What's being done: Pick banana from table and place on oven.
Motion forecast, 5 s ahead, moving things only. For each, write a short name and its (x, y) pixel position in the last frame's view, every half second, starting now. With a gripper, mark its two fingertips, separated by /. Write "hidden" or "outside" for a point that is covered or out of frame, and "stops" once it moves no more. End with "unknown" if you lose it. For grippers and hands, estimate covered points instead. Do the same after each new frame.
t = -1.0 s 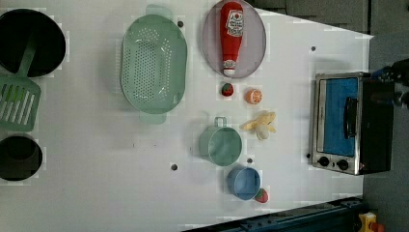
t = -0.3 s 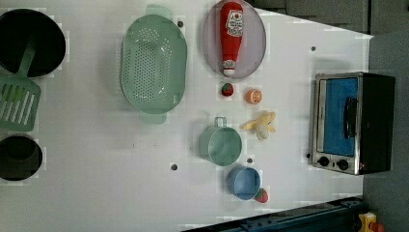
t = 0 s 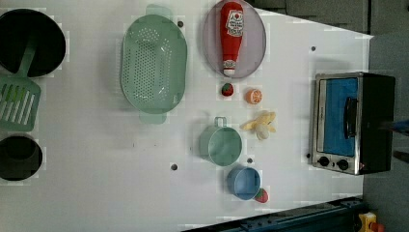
peeled yellow toy banana: (260, 124) (260, 124) (260, 124) (260, 124) (260, 125) (263, 121) (294, 112) (344, 109) (385, 108) (399, 116) (402, 123)
black robot gripper: (378, 125)/(392, 154) (308, 118)/(324, 140) (282, 115)/(298, 134) (259, 121)/(275, 139) (252, 124)/(268, 137) (253, 123)/(266, 130) (283, 113)/(297, 122) (334, 110)/(350, 120) (376, 107)/(393, 119) (391, 114)/(407, 126) (393, 122)/(407, 133)

